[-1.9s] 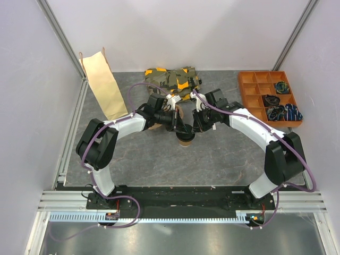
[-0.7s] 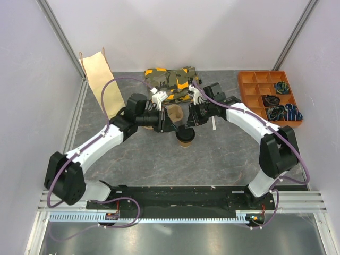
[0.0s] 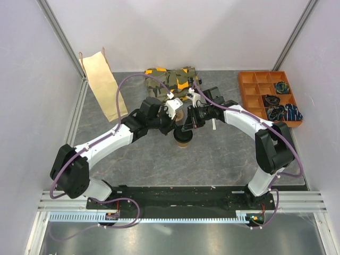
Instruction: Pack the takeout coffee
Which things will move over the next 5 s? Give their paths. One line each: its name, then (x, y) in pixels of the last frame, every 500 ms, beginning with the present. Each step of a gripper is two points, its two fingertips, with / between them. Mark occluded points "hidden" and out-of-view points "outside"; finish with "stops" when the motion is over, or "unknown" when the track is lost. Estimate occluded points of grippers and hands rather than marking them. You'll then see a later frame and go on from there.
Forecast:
brown coffee cup with black lid: (183, 137) (183, 137) (183, 137) (183, 136) (184, 136) (184, 136) (184, 135) (189, 130) (198, 121) (201, 118) (201, 118)
robot's left gripper: (177, 126)/(177, 126) (178, 130)/(178, 130) (180, 125)/(180, 125) (180, 134)/(180, 134) (179, 133)/(181, 135) (170, 121)/(175, 127) (163, 145)/(170, 153) (178, 138)/(182, 142) (195, 125)/(198, 127) (181, 125)/(189, 132) (116, 91)/(127, 97)
robot's right gripper: (183, 130)/(183, 130) (183, 130)/(183, 130) (183, 131)/(183, 131) (183, 131)/(183, 131) (183, 131)/(183, 131) (180, 124)/(185, 122) (191, 114)/(202, 112) (198, 113)/(209, 112) (203, 110)/(214, 110) (204, 103)/(216, 102) (201, 101)/(213, 100)

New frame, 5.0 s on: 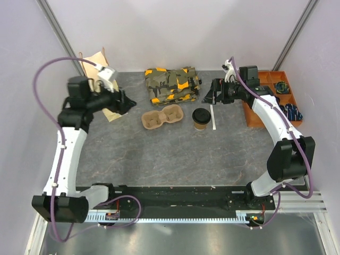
brown cardboard cup carrier: (163, 117) (163, 117) (163, 117) (163, 117) (162, 117) (159, 115) (140, 103) (145, 104) (150, 105) (152, 104) (158, 101)
robot's left gripper: (125, 96)/(136, 103) (126, 105)/(134, 113) (141, 134)/(149, 133) (139, 126)/(146, 123) (143, 123)/(148, 120) (143, 119)/(143, 119) (117, 103)/(117, 103) (124, 110)/(124, 110) (128, 106)/(128, 106) (129, 105)/(129, 105) (120, 101)/(132, 102)
robot's right gripper: (202, 101)/(214, 100) (188, 106)/(200, 101) (188, 105)/(200, 100) (188, 106)/(200, 101) (188, 107)/(200, 102) (189, 105)/(201, 99) (183, 77)/(196, 72) (188, 96)/(198, 91) (178, 100)/(184, 98) (176, 102)/(178, 101) (178, 102)/(178, 102)

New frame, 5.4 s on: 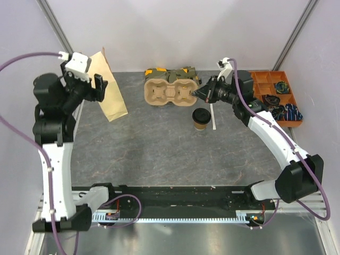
brown cardboard cup carrier: (171, 92) (180, 87) (185, 84) (186, 83) (187, 83) (191, 76) (190, 78) (188, 82) (184, 83) (179, 80) (176, 91)
tan paper bag with handles: (104, 86) (104, 86) (109, 92) (124, 107) (125, 112) (124, 114) (123, 114) (123, 114) (125, 114) (142, 117) (156, 126)
robot's left gripper: (89, 74)/(107, 81) (101, 76)/(113, 85) (110, 88)/(111, 89) (136, 99)/(136, 99) (142, 104)/(145, 104) (112, 69)/(128, 68) (71, 87)/(85, 84) (92, 95)/(104, 93) (104, 96)/(105, 96) (117, 98)/(117, 98) (128, 113)/(128, 113)
robot's right gripper: (193, 94)/(193, 94) (206, 85)/(206, 85) (207, 86)/(207, 86) (207, 85)/(207, 85) (209, 84)/(209, 84) (213, 79)/(213, 79) (215, 82)/(215, 82) (212, 85)/(212, 85) (209, 85)/(209, 85) (206, 80)/(206, 80) (202, 90)/(202, 90)

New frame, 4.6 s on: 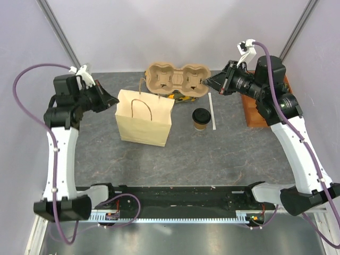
brown cardboard cup carrier: (178, 80) (175, 92) (176, 95) (178, 102) (175, 102) (170, 99) (167, 110) (169, 114) (168, 116) (166, 119) (162, 121)
tan paper bag with handles: (144, 117) (158, 127) (154, 129) (154, 130) (147, 116) (154, 115) (158, 118) (165, 119) (169, 115) (165, 116) (160, 118)
robot's left gripper: (118, 100)/(118, 100) (129, 115)/(129, 115) (126, 117)/(128, 116) (127, 121)/(133, 119) (130, 108)/(130, 108) (130, 108)/(130, 108) (139, 114)/(139, 114) (146, 114)/(146, 114) (152, 111)/(152, 111) (148, 112)/(148, 112) (146, 115)/(146, 115)
robot's right gripper: (205, 81)/(205, 81) (202, 90)/(202, 90) (202, 90)/(202, 90) (202, 98)/(202, 98) (198, 96)/(198, 96) (194, 98)/(194, 98) (190, 105)/(190, 105) (188, 107)/(188, 107) (184, 109)/(184, 109) (174, 114)/(174, 114) (170, 118)/(170, 118)

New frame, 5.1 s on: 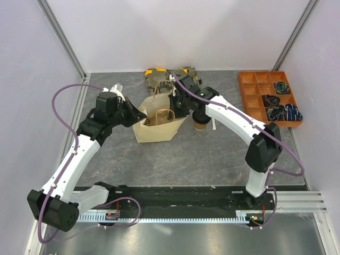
brown cardboard cup carrier: (161, 122) (158, 122) hidden hidden hidden hidden hidden hidden (167, 139) (167, 138) (166, 142)
tan paper bag with handles: (159, 118) (155, 118) (155, 118) (154, 117) (161, 120) (168, 136) (169, 136) (168, 134) (166, 133) (165, 133) (164, 139)
robot's left gripper: (146, 116)/(146, 116) (143, 116)/(143, 116) (140, 116)/(140, 116) (138, 114)/(138, 114) (140, 113)/(140, 113) (141, 118)/(141, 118) (144, 119)/(144, 119) (142, 118)/(142, 118) (140, 124)/(140, 124) (141, 126)/(141, 126) (140, 136)/(140, 136)
robot's right gripper: (169, 118)/(169, 118) (165, 119)/(166, 119) (157, 117)/(167, 115) (153, 109)/(166, 104) (169, 96)/(180, 91) (172, 100)/(183, 95) (167, 103)/(180, 94) (168, 99)/(183, 88) (187, 115)/(200, 105) (191, 117)/(191, 117) (191, 126)/(191, 126)

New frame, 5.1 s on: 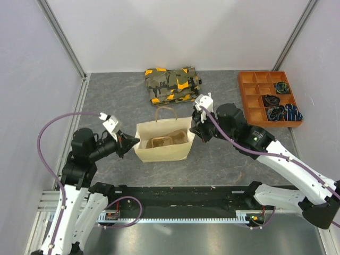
robot's left gripper: (139, 139)/(139, 139) (134, 141)/(141, 151) (126, 133)/(136, 146) (147, 130)/(147, 130) (166, 133)/(166, 133) (178, 133)/(178, 133) (182, 133)/(182, 133) (183, 135)/(183, 135) (185, 134)/(185, 134) (186, 133)/(186, 133) (187, 128)/(187, 128)
robot's right gripper: (191, 129)/(191, 129) (192, 139)/(192, 139) (189, 136)/(189, 136) (186, 132)/(186, 132) (186, 131)/(186, 131) (188, 127)/(188, 127) (188, 126)/(188, 126) (187, 124)/(187, 124) (187, 124)/(187, 124) (189, 123)/(189, 123) (190, 121)/(190, 121)

